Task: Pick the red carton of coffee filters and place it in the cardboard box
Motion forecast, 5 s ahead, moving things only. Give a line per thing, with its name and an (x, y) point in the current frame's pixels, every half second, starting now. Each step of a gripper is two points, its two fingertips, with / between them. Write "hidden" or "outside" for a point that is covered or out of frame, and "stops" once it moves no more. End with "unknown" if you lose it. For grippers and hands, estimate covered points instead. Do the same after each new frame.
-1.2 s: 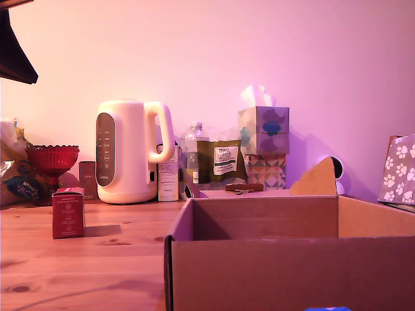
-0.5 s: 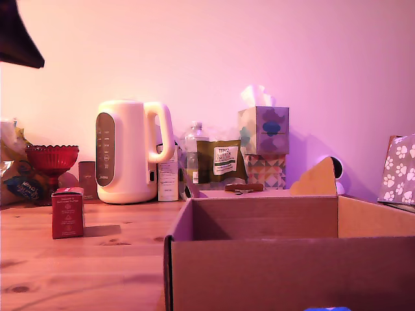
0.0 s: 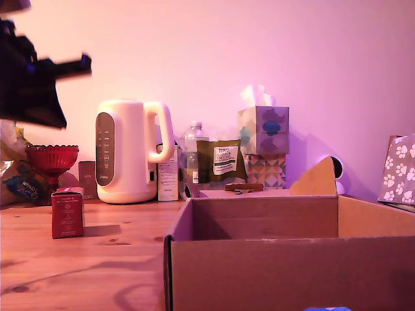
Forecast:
red coffee filter carton: (68, 213) (68, 213) (68, 213) (72, 212) (70, 200) (59, 143) (137, 97) (216, 51) (283, 98) (265, 197) (265, 217)
black robot gripper: (62, 128)/(65, 126) (41, 135)/(84, 129) (50, 155)/(91, 149) (60, 194)/(100, 193) (53, 211)/(83, 209) (43, 146)/(66, 151) (122, 107)/(144, 106) (202, 67)/(222, 62) (273, 115)/(296, 111) (252, 211)/(275, 213) (243, 150)/(258, 149)

